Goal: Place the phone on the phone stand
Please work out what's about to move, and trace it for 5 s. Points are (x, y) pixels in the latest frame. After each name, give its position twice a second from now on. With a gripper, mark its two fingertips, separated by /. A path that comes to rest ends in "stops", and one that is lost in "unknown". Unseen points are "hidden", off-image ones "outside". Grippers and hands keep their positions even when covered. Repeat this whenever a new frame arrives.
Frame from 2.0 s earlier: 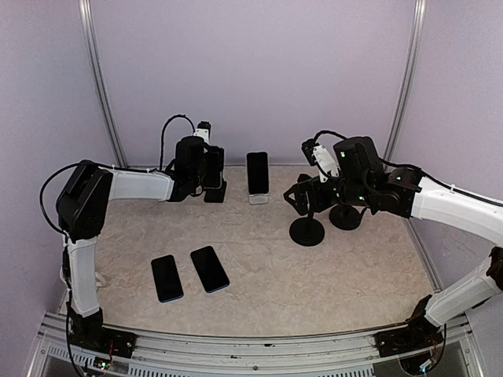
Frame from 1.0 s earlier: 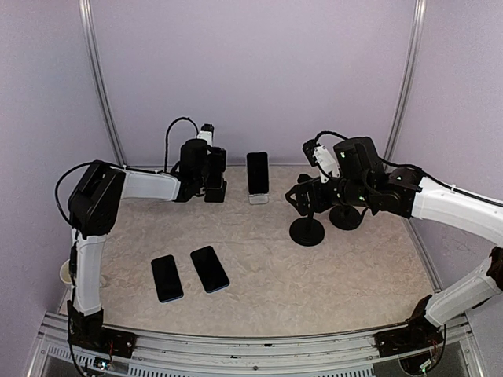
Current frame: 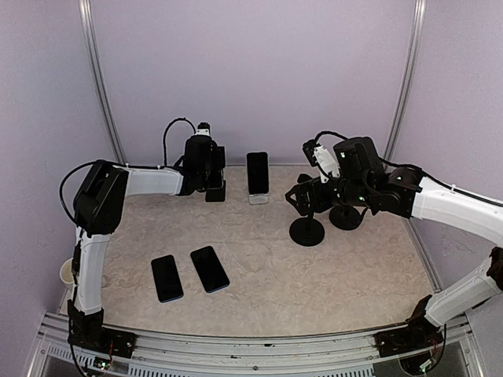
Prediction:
robot's left gripper: (198, 151)/(219, 150) (201, 151)/(222, 151) (201, 151)/(222, 151) (201, 151)/(222, 151) (201, 151)/(222, 151) (199, 151)/(223, 151) (197, 151)/(224, 151) (188, 147)/(216, 145) (178, 151)/(208, 148) (185, 161)/(216, 159) (195, 176)/(225, 175)
robot's right gripper: (287, 196)/(317, 185) (287, 196)/(317, 185) (287, 196)/(317, 184) (288, 196)/(317, 184) (288, 196)/(317, 184) (288, 196)/(317, 184) (288, 196)/(317, 184) (288, 196)/(317, 184) (288, 196)/(317, 184) (295, 189)/(327, 181) (308, 184)/(335, 181)

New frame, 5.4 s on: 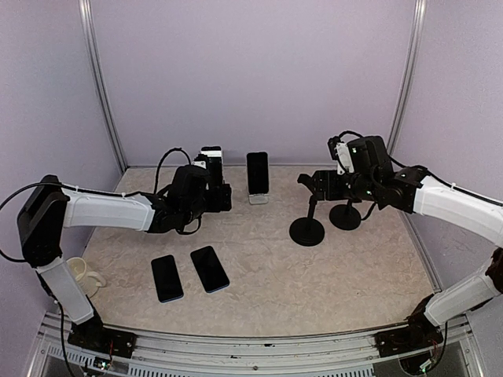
black round-base phone stand: (307, 214) (307, 214) (307, 214) (304, 213) (295, 210) (268, 206) (255, 210) (257, 215) (258, 216) (260, 216) (263, 215)
robot's left gripper: (199, 191)/(230, 190) (197, 194)/(227, 193) (196, 195)/(227, 194) (197, 195)/(227, 194) (195, 196)/(225, 195) (190, 199)/(220, 197) (185, 201)/(215, 199) (185, 201)/(215, 199) (185, 201)/(215, 199) (186, 203)/(216, 200) (186, 205)/(216, 203)
robot's right gripper: (308, 184)/(332, 183) (309, 190)/(328, 190) (312, 192)/(321, 192) (310, 193)/(316, 192) (297, 186)/(302, 183) (272, 186)/(275, 183) (263, 188)/(264, 184) (263, 192)/(264, 188) (263, 190)/(267, 180) (267, 189)/(272, 181) (268, 192)/(277, 180)

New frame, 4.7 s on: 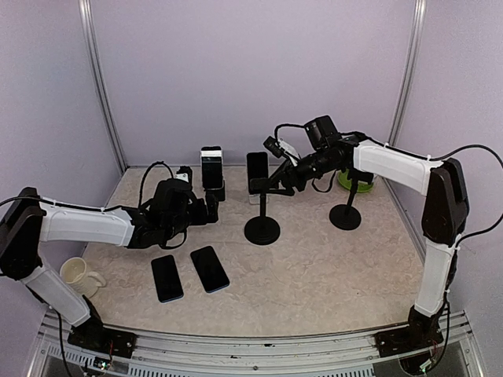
robot's left gripper: (187, 204)/(217, 202) (183, 205)/(213, 202) (171, 210)/(202, 204) (161, 207)/(191, 196) (141, 204)/(171, 190) (124, 200)/(151, 182) (123, 207)/(149, 188) stops
robot's right gripper: (266, 190)/(272, 180) (277, 188)/(291, 175) (267, 212)/(287, 194) (237, 242)/(258, 223) (200, 239)/(224, 222) (193, 250)/(218, 234) (192, 254)/(218, 238) (192, 263)/(217, 247) (189, 264)/(215, 248) (194, 264)/(220, 248) (197, 261)/(216, 250)

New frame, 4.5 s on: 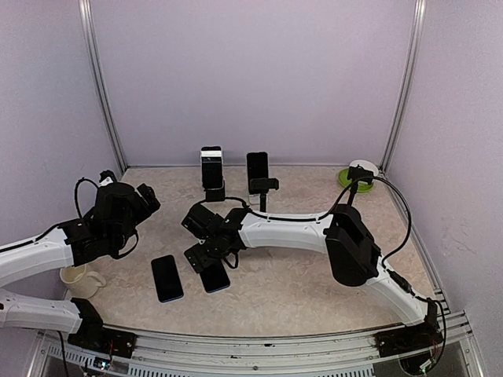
black phone with blue edge: (210, 269) (212, 269) (213, 269) (213, 269) (213, 269) (213, 269) (214, 269) (218, 269) (227, 267) (235, 262) (233, 250)
robot's left gripper: (125, 208)/(151, 190) (125, 209)/(150, 191) (123, 209)/(149, 190) (123, 210)/(148, 191) (123, 211)/(148, 192) (123, 211)/(148, 192) (121, 211)/(146, 192) (121, 211)/(146, 193) (121, 212)/(146, 193) (127, 216)/(153, 200) (145, 234)/(173, 224)
robot's right gripper: (194, 264)/(220, 248) (197, 261)/(216, 250) (203, 264)/(223, 250) (192, 255)/(219, 241) (196, 264)/(223, 252) (191, 268)/(219, 254) (198, 267)/(220, 256) (198, 268)/(220, 256) (206, 268)/(226, 256) (217, 255)/(237, 244) (219, 249)/(239, 238)

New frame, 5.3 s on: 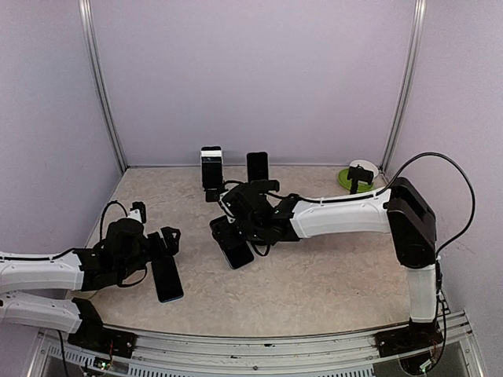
black phone with blue edge: (232, 243) (230, 225) (230, 216) (229, 215) (229, 214) (229, 214) (229, 214) (221, 212) (207, 209) (194, 206) (187, 202)
black round-base phone stand: (263, 215) (262, 227) (262, 232) (266, 226) (267, 224) (265, 227) (265, 225) (266, 226) (269, 225) stops
robot's left gripper: (152, 238)/(179, 232) (172, 229)/(194, 226) (187, 230)/(206, 230) (195, 233)/(213, 234) (210, 232)/(225, 233) (228, 227)/(235, 227) (230, 227)/(231, 227) (226, 230)/(227, 230) (214, 229)/(215, 229) (198, 219)/(199, 219) (191, 216)/(193, 216)
robot's right gripper: (214, 235)/(235, 225) (214, 215)/(236, 206) (212, 205)/(235, 197) (212, 205)/(235, 196) (211, 204)/(235, 196) (212, 203)/(235, 195) (211, 204)/(235, 195) (207, 203)/(237, 193) (214, 221)/(245, 209) (204, 233)/(233, 220) (204, 247)/(229, 228)

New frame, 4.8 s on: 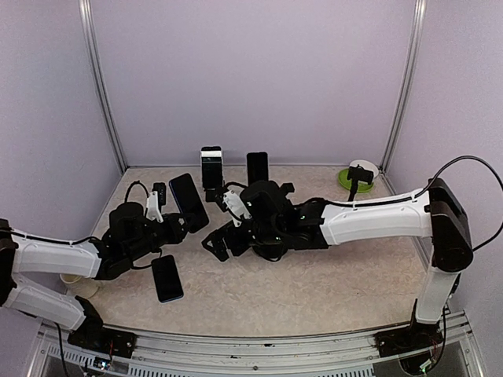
black round-base phone stand: (272, 225) (272, 225) (272, 225) (272, 225) (272, 225) (272, 225) (272, 225) (280, 216) (295, 204) stops
robot's right gripper: (203, 245)/(229, 228) (215, 227)/(241, 210) (265, 176)/(293, 162) (294, 193)/(310, 181) (289, 191)/(300, 181) (288, 186)/(293, 181) (289, 185)/(290, 185) (298, 176)/(299, 176) (314, 167)/(316, 167) (315, 173)/(316, 173) (306, 169)/(316, 170)

